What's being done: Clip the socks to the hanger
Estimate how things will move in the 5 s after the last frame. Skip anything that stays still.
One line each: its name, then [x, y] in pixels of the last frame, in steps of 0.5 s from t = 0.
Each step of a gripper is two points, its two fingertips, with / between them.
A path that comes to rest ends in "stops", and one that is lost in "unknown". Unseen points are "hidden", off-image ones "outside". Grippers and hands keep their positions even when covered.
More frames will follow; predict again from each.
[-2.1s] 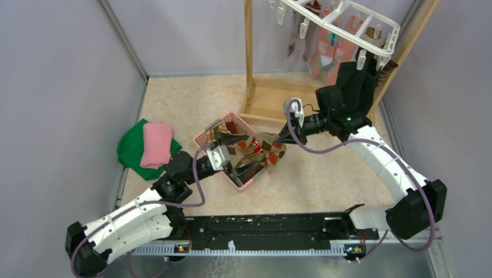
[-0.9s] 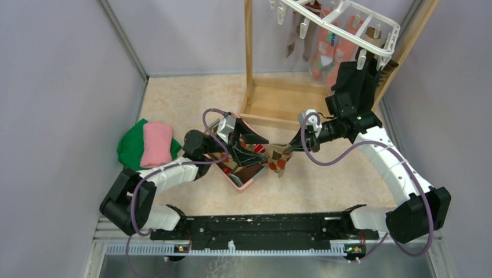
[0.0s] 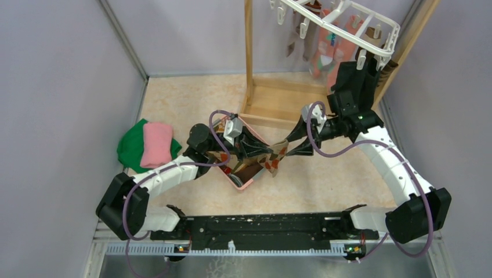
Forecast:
brown and orange argyle sock: [274, 157] [274, 157] [271, 155] [271, 156] [270, 156] [277, 152] [294, 144] [309, 117] stops
robot's left gripper: [273, 150]/[273, 150] [274, 151]/[274, 151] [274, 148]/[274, 148] [274, 145]/[274, 145] [273, 144]/[273, 144] [270, 129]/[271, 131] [259, 112]/[265, 125] [270, 68]/[276, 85] [283, 42]/[282, 50] [298, 30]/[294, 39] [307, 26]/[305, 34]
robot's right gripper: [285, 153]/[282, 143] [283, 150]/[280, 140] [282, 153]/[278, 141] [280, 147]/[276, 138] [277, 144]/[276, 141] [280, 131]/[280, 130] [291, 125]/[291, 124] [308, 99]/[309, 98] [313, 95]/[314, 95] stops

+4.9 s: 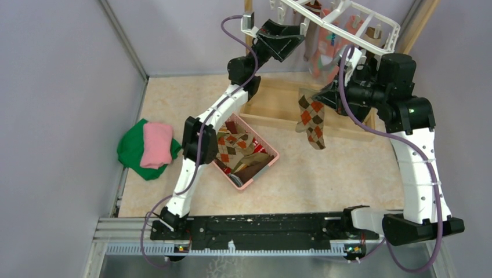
brown and orange argyle sock: [311, 118] [312, 117] [312, 117] [312, 116] [312, 116] [311, 109] [306, 91] [303, 78] [302, 75] [302, 73] [302, 70]
robot's left gripper: [305, 26]/[302, 35] [308, 23]/[307, 30] [308, 18]/[308, 27] [307, 17]/[307, 25] stops
robot's right gripper: [313, 96]/[314, 95] [314, 95]/[315, 94] [314, 95]/[315, 95] [315, 95]/[315, 95] [315, 95]/[315, 95] [317, 91]/[317, 90] [310, 71]/[311, 71] [308, 54]/[308, 54] [307, 53]/[307, 53] [307, 51]/[307, 50] [307, 47]/[307, 47]

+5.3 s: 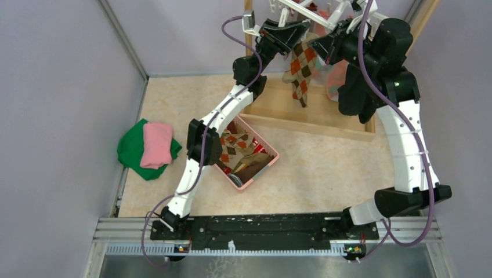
brown and orange argyle sock: [301, 68] [304, 67] [305, 69] [309, 72] [325, 79] [331, 74] [330, 77] [330, 79] [328, 79] [324, 75] [324, 76]
white plastic clip hanger: [338, 11] [338, 11] [337, 13] [338, 15] [346, 18] stops
robot's left gripper: [308, 20]/[307, 22] [308, 20]/[307, 25] [307, 28]/[306, 34] [296, 39]/[296, 46] [285, 78]/[288, 87] [264, 104]/[271, 120] [241, 119]/[256, 133] [235, 135]/[250, 145] [234, 140]/[249, 147] [235, 140]/[248, 146] [233, 144]/[243, 148]
robot's right gripper: [309, 42]/[310, 41] [310, 42]/[311, 41] [306, 52]/[313, 49] [317, 62]/[331, 54] [332, 79]/[346, 69] [356, 72]/[359, 70] [332, 125]/[342, 108] [317, 157]/[320, 134] [316, 152]/[320, 133] [318, 150]/[325, 134] [318, 151]/[325, 135]

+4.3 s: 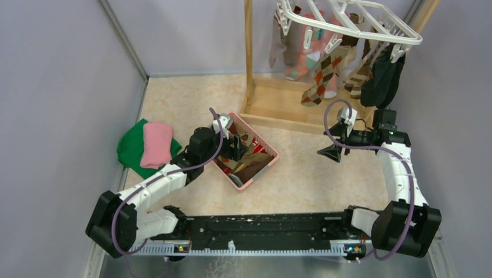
brown and orange argyle sock: [232, 144] [232, 144] [232, 144] [232, 144] [232, 144] [232, 144] [232, 144] [234, 145] [236, 143] [252, 136] [276, 142]
robot's left gripper: [234, 141]/[248, 148] [233, 143]/[243, 148] [237, 140]/[247, 144] [220, 131]/[229, 135] [217, 131]/[224, 135] [217, 130]/[225, 134] [224, 136]/[230, 138] [222, 145]/[228, 147] [230, 142]/[230, 142] [245, 131]/[245, 131] [269, 137]/[269, 137]
robot's right gripper: [317, 151]/[323, 133] [318, 151]/[325, 134] [317, 151]/[324, 135] [317, 152]/[324, 136] [316, 152]/[323, 136] [316, 152]/[322, 136] [316, 152]/[322, 136] [316, 152]/[322, 136] [315, 153]/[322, 137] [308, 166]/[306, 143] [294, 153]/[287, 131]

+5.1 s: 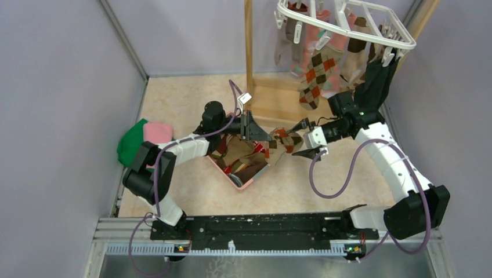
robot's left gripper: [271, 138]/[271, 138] [274, 140]/[274, 140] [276, 142]/[276, 142] [277, 144]/[277, 144] [268, 138]/[267, 138] [249, 121]/[254, 142] [269, 133]/[275, 157] [273, 129]/[279, 143] [278, 133]/[279, 135] [272, 134]/[272, 134] [267, 137]/[267, 137]
robot's right gripper: [291, 154]/[284, 135] [283, 157]/[276, 145] [281, 151]/[275, 137] [276, 153]/[274, 148] [278, 151]/[277, 150] [286, 133]/[286, 132] [287, 129]/[287, 128] [287, 129]/[287, 128] [287, 130]/[287, 129] [290, 131]/[289, 112] [302, 91]/[308, 67]

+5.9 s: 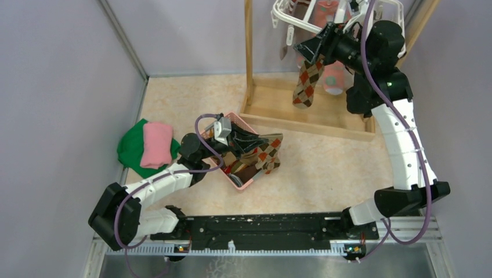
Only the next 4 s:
brown and orange argyle sock: [308, 79] [303, 75] [335, 81] [343, 76] [344, 77] [345, 77] [342, 80] stops
white plastic clip hanger: [338, 15] [339, 12] [346, 12] stops
robot's right gripper: [295, 45]/[309, 42] [315, 44]/[332, 45] [353, 40]/[372, 44] [389, 35]/[405, 41] [392, 36]/[404, 41] [387, 48]/[406, 49] [385, 61]/[405, 39] [374, 41]/[391, 18] [385, 36]/[394, 25]

